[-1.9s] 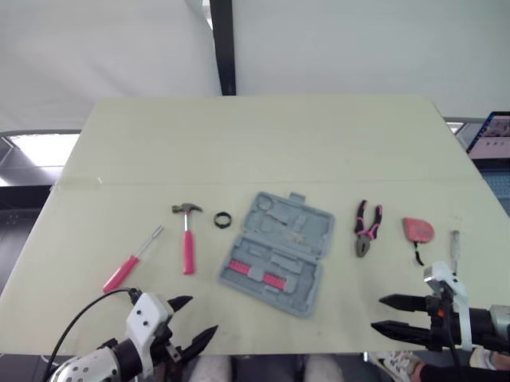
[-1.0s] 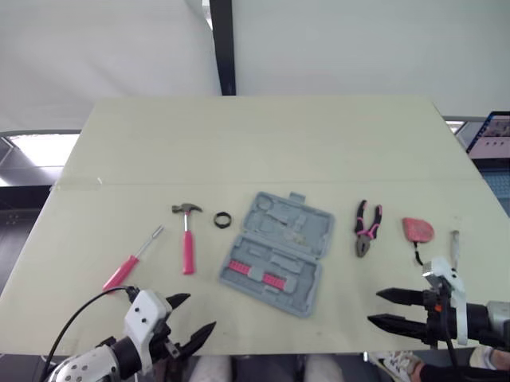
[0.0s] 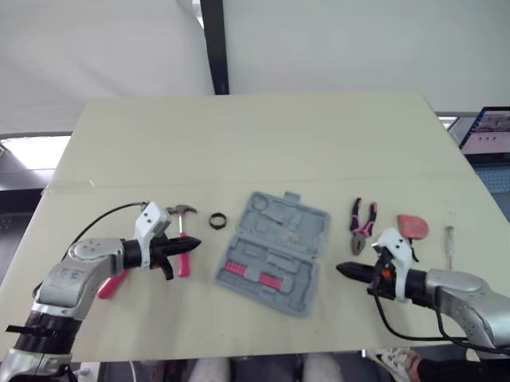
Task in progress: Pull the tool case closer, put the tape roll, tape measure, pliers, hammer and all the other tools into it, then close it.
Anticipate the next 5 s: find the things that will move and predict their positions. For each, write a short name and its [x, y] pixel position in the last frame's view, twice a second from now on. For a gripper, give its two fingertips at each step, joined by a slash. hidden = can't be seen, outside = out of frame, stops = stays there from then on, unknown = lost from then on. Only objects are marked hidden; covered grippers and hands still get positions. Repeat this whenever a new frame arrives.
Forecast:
gray tool case: [273, 253] [272, 253] [272, 253] [272, 255] [274, 263] [279, 275] [281, 287] [283, 297] [284, 304] [284, 310] [283, 313]
left gripper: [201, 240]/[202, 242] [219, 235]/[220, 236] [233, 231]/[234, 233] [238, 232]/[239, 234] [240, 242]/[240, 244] [242, 257]/[242, 259] [241, 274]/[241, 275] [240, 286]/[240, 288] [239, 294]/[239, 296] [239, 301]/[239, 302] [237, 302]/[237, 304]
right gripper: [336, 266]/[336, 268] [331, 264]/[331, 266] [325, 264]/[325, 266] [318, 263]/[318, 265] [314, 263]/[314, 265] [319, 272]/[319, 274] [321, 282]/[321, 284] [322, 289]/[322, 291] [323, 294]/[323, 296] [324, 298]/[324, 300] [321, 298]/[321, 300]

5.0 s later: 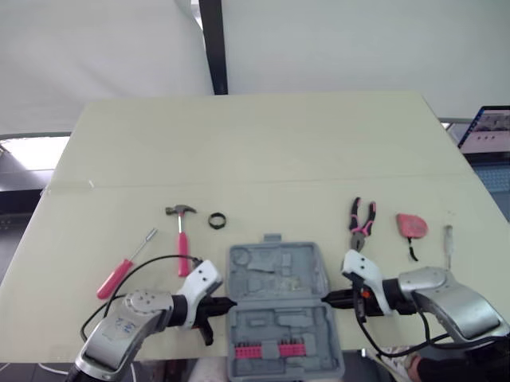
left gripper: [237, 302]/[237, 304] [224, 288]/[224, 291] [185, 284]/[200, 299] [164, 299]/[191, 325] [168, 309]/[195, 333] [171, 244]/[189, 277] [180, 218]/[182, 252] [201, 215]/[201, 246] [216, 212]/[214, 242] [219, 210]/[218, 238] [221, 219]/[221, 228]
right gripper: [321, 298]/[321, 300] [341, 294]/[341, 297] [371, 279]/[362, 300] [392, 279]/[384, 309] [387, 269]/[379, 305] [368, 247]/[359, 283] [361, 235]/[351, 269] [375, 244]/[366, 278] [388, 249]/[379, 283] [390, 250]/[380, 284] [392, 249]/[380, 282]

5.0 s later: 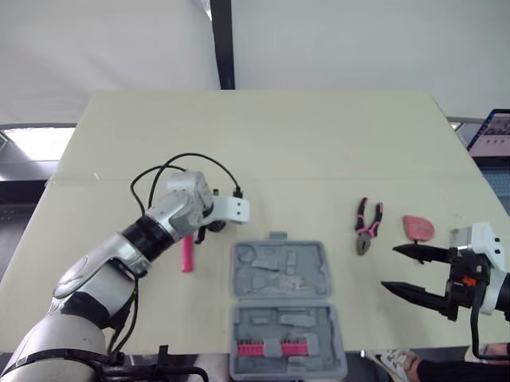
black tape roll: [219, 220] [216, 235] [227, 245] [242, 247] [244, 250] [245, 251] [245, 254] stops
left gripper: [221, 220]/[221, 227] [217, 239]/[218, 244] [229, 251]/[230, 256] [244, 253]/[245, 258] [245, 255]/[245, 260] [246, 256]/[246, 261] [248, 252]/[247, 269] [249, 247]/[248, 254] [254, 252]/[253, 255] [254, 254]/[254, 258] [253, 256]/[253, 260]
right gripper: [392, 248]/[380, 282] [386, 257]/[375, 292] [382, 266]/[370, 300] [381, 269]/[368, 303] [381, 271]/[367, 305] [383, 273]/[369, 307] [384, 273]/[370, 307] [385, 272]/[370, 306] [385, 268]/[370, 303] stops

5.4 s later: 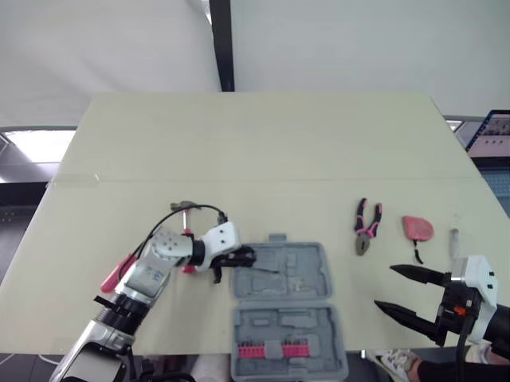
pink tape measure: [418, 229] [415, 229] [415, 230] [415, 229] [411, 227] [411, 227] [411, 227] [411, 227] [411, 227] [411, 226] [405, 234]
left gripper: [253, 258]/[253, 261] [202, 283]/[215, 296] [169, 303]/[191, 325] [183, 299]/[205, 333] [232, 266]/[244, 315] [249, 248]/[259, 295] [255, 238]/[264, 284] [256, 238]/[266, 283] [252, 243]/[263, 288] [248, 246]/[261, 291] [247, 247]/[260, 291]
right gripper: [389, 267]/[374, 300] [386, 273]/[372, 305] [386, 278]/[371, 309] [390, 279]/[374, 308] [405, 274]/[381, 297] [421, 270]/[390, 287] [430, 258]/[395, 269] [432, 243]/[395, 248] [424, 232]/[389, 239] [417, 234]/[400, 238] [407, 245]/[401, 247]

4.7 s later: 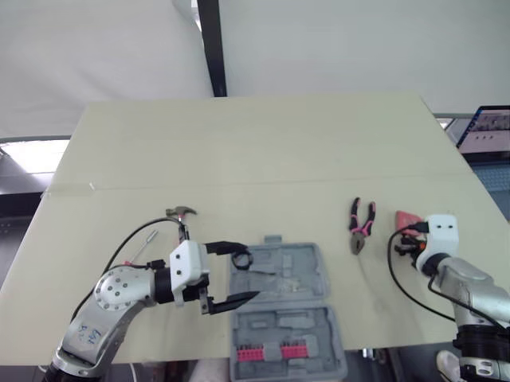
pink tape measure: [410, 225] [401, 240] [378, 275] [374, 291] stops
left gripper: [248, 247]/[261, 291] [247, 247]/[260, 291] [249, 259]/[257, 306] [243, 270]/[248, 320] [243, 269]/[248, 319] [243, 267]/[249, 317] [241, 268]/[247, 317] [234, 266]/[242, 314] [232, 268]/[240, 317] [232, 270]/[241, 320] [233, 269]/[244, 319]
right gripper: [414, 236]/[407, 237] [403, 251]/[398, 253] [378, 290]/[373, 293] [379, 307]/[375, 310] [384, 306]/[365, 321] [394, 304]/[362, 327] [418, 297]/[396, 317] [405, 265]/[401, 301] [384, 270]/[387, 309] [372, 275]/[378, 313] [367, 276]/[373, 311]

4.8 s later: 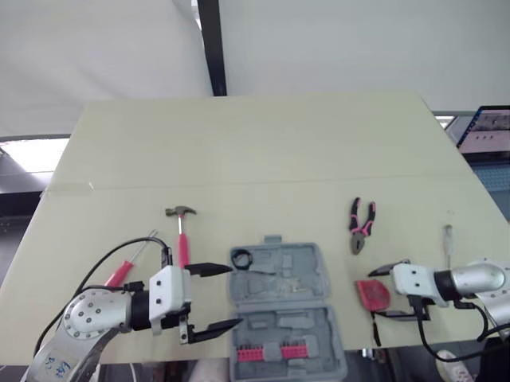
pink tape measure: [373, 295] [372, 294] [363, 273] [340, 253] [317, 253] [308, 254] [298, 254] stops
left gripper: [233, 269]/[244, 319] [233, 269]/[244, 319] [222, 269]/[234, 315] [209, 268]/[222, 311] [206, 269]/[220, 311] [208, 272]/[221, 313] [210, 275]/[223, 316] [212, 275]/[225, 316] [214, 273]/[227, 316] stops
right gripper: [367, 275]/[373, 312] [367, 277]/[372, 310] [359, 258]/[363, 288] [337, 238]/[343, 267] [315, 238]/[322, 265] [307, 240]/[313, 266] [298, 241]/[305, 266] [299, 238]/[304, 266] [308, 238]/[311, 267] [306, 239]/[307, 260] [300, 239]/[299, 257]

